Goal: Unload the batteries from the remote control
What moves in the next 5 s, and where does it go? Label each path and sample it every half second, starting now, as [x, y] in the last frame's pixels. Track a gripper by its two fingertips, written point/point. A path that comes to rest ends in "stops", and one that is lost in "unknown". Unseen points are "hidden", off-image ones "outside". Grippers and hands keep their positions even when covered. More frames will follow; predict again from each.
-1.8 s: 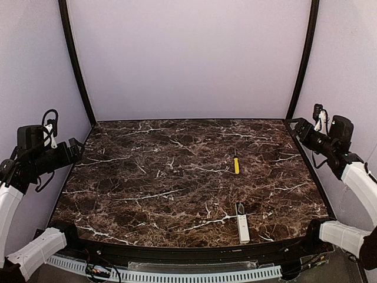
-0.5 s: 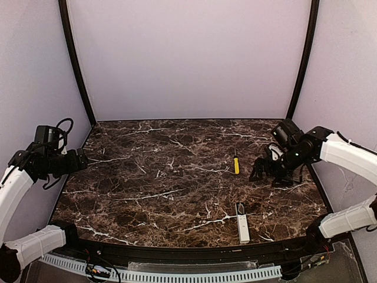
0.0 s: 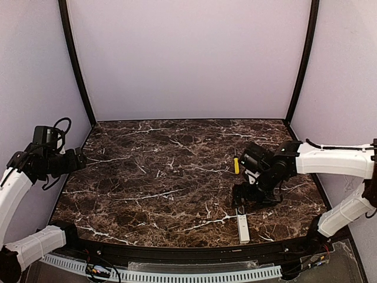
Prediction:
white remote control: [242, 223] [243, 223] [244, 222] [235, 215] [194, 177] [187, 174] [183, 174] [184, 181] [183, 186] [182, 183] [181, 176]
white battery cover: hidden hidden hidden hidden [190, 176] [185, 174] [181, 175] [182, 181] [181, 187] [181, 183] [180, 177]
robot's left gripper: [66, 167]/[86, 159] [64, 165]/[82, 157] [64, 165]/[82, 158] [69, 167]/[86, 160] [70, 166]/[87, 160] [82, 163]/[97, 157] [124, 152]/[129, 147] [157, 164]/[160, 160] [170, 169]/[174, 167] [171, 166]/[173, 164] [167, 160]/[171, 155]
robot's right gripper: [233, 207]/[258, 207] [235, 223]/[256, 219] [240, 222]/[249, 220] [231, 212]/[238, 211] [192, 177]/[197, 177] [183, 165]/[185, 165] [183, 174]/[182, 174] [182, 182]/[181, 183] [182, 189]/[180, 189] [180, 186]/[177, 185] [198, 165]/[202, 156]

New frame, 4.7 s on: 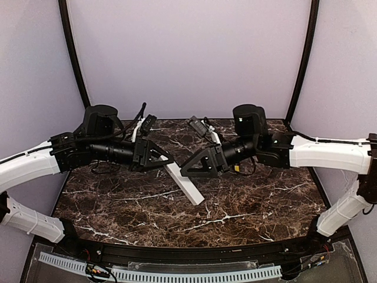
white remote control: [181, 179] [180, 174] [179, 168] [177, 168] [177, 168] [177, 167] [180, 161] [190, 155] [197, 161] [195, 164] [192, 167]
white battery cover: [180, 180] [179, 174] [178, 168] [177, 168] [177, 168] [176, 167] [180, 161] [190, 154] [198, 159] [196, 162] [192, 165]
robot's left gripper: [169, 163]/[173, 160] [168, 161]/[172, 155] [162, 158]/[166, 150] [161, 162]/[164, 153] [161, 162]/[164, 154] [159, 162]/[163, 153] [153, 167]/[160, 141] [115, 149]/[129, 139] [127, 150]/[139, 161] [152, 156]/[148, 172] [155, 153]/[151, 167]
robot's right gripper: [182, 174]/[181, 170] [197, 175]/[207, 157] [186, 188]/[202, 156] [182, 189]/[193, 163] [184, 177]/[191, 162] [185, 173]/[188, 165] [185, 173]/[189, 165] [200, 167]/[205, 159] [206, 172]/[208, 166] [209, 174]/[208, 168] [203, 178]/[202, 173]

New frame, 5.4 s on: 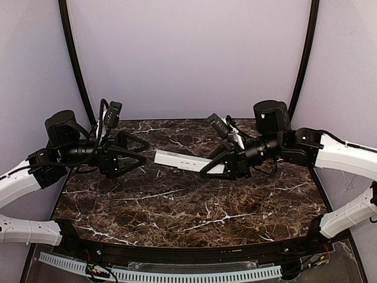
white remote control: [189, 163] [188, 158] [185, 155] [184, 154] [184, 153] [183, 153] [184, 152] [182, 148] [183, 146] stops
white battery cover: [190, 160] [189, 156] [186, 153] [185, 152] [184, 151] [184, 150] [184, 149] [182, 146] [183, 144] stops
robot's left gripper: [149, 145]/[145, 160] [159, 147]/[155, 159] [164, 147]/[162, 156] [164, 146]/[162, 154] [165, 146]/[163, 150] [165, 145]/[163, 150] [164, 145]/[163, 149] [162, 141]/[162, 147] [164, 140]/[164, 149] [163, 139]/[163, 149] [163, 137]/[162, 148]
robot's right gripper: [201, 174]/[200, 170] [199, 170]/[198, 165] [196, 167]/[195, 162] [195, 166]/[194, 161] [194, 166]/[194, 162] [194, 165]/[193, 161] [194, 164]/[193, 159] [211, 150]/[214, 145] [211, 145]/[221, 154] [205, 139]/[212, 153] [201, 140]/[205, 151]

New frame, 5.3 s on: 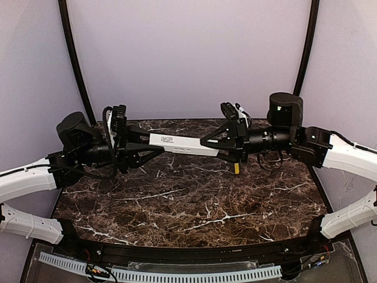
white remote control: [184, 145] [183, 144] [183, 147] [180, 146] [178, 147] [179, 155] [182, 156] [183, 152] [182, 154] stops
white battery cover: [184, 143] [184, 141] [183, 145] [181, 144] [178, 144] [179, 152] [183, 154] [183, 150] [182, 152] stops
robot's left gripper: [163, 137]/[163, 148] [162, 136]/[162, 147] [161, 140]/[161, 150] [156, 138]/[156, 148] [154, 139]/[155, 149] [156, 149]/[157, 159] [164, 152]/[165, 163] [162, 148]/[163, 158] [161, 150]/[161, 161] stops
robot's right gripper: [201, 142]/[203, 150] [202, 139]/[203, 146] [203, 142]/[204, 148] [209, 142]/[211, 152] [221, 139]/[222, 151] [222, 141]/[224, 154] [211, 146]/[216, 159] [211, 144]/[215, 157] [209, 144]/[213, 154] [210, 148]/[212, 153] [211, 151]/[211, 152]

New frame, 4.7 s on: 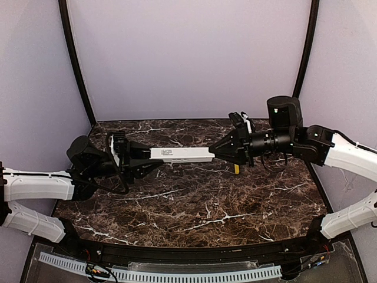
white remote control: [182, 155] [181, 157] [181, 157] [180, 157] [176, 159] [157, 164] [146, 176] [134, 177] [132, 177] [133, 177] [139, 174]
white battery cover: [183, 153] [183, 154] [182, 150] [182, 143] [188, 129] [217, 127] [257, 138] [277, 155] hidden [275, 181] [275, 181]
robot's left gripper: [162, 150]/[162, 161] [163, 152]/[164, 162] [164, 153]/[164, 163] [164, 153]/[164, 163] [161, 154]/[162, 164] [139, 159]/[140, 169] [129, 172]/[130, 182] [116, 173]/[118, 182] [116, 176]/[119, 184] [116, 176]/[119, 183] [124, 172]/[126, 180]
robot's right gripper: [209, 150]/[211, 154] [210, 151]/[211, 151] [210, 149]/[210, 149] [208, 132]/[208, 133] [213, 116]/[213, 117] [235, 118]/[235, 119] [263, 132]/[263, 132] [279, 151]/[280, 151] [276, 163]/[276, 163] [267, 170]/[275, 167] [238, 156]/[249, 160]

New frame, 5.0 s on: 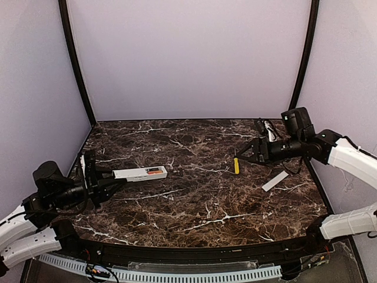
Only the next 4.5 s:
white remote control: [139, 174] [164, 172] [174, 170] [178, 169] [178, 169] [177, 170] [177, 169] [178, 167] stops
robot's left gripper: [124, 172]/[126, 180] [147, 168]/[148, 177] [156, 163]/[156, 174] [159, 164]/[159, 174] [158, 163]/[158, 174] [155, 152]/[158, 183] [146, 154]/[152, 169] [159, 168]/[164, 167] [166, 167]/[167, 164] [167, 164]/[167, 163]
robot's right gripper: [238, 156]/[249, 160] [218, 151]/[219, 162] [207, 157]/[209, 171] [202, 163]/[202, 173] [202, 167]/[201, 171] [201, 168]/[201, 171] [201, 164]/[201, 167] [202, 163]/[202, 166] [203, 163]/[203, 165] [203, 160]/[204, 164]

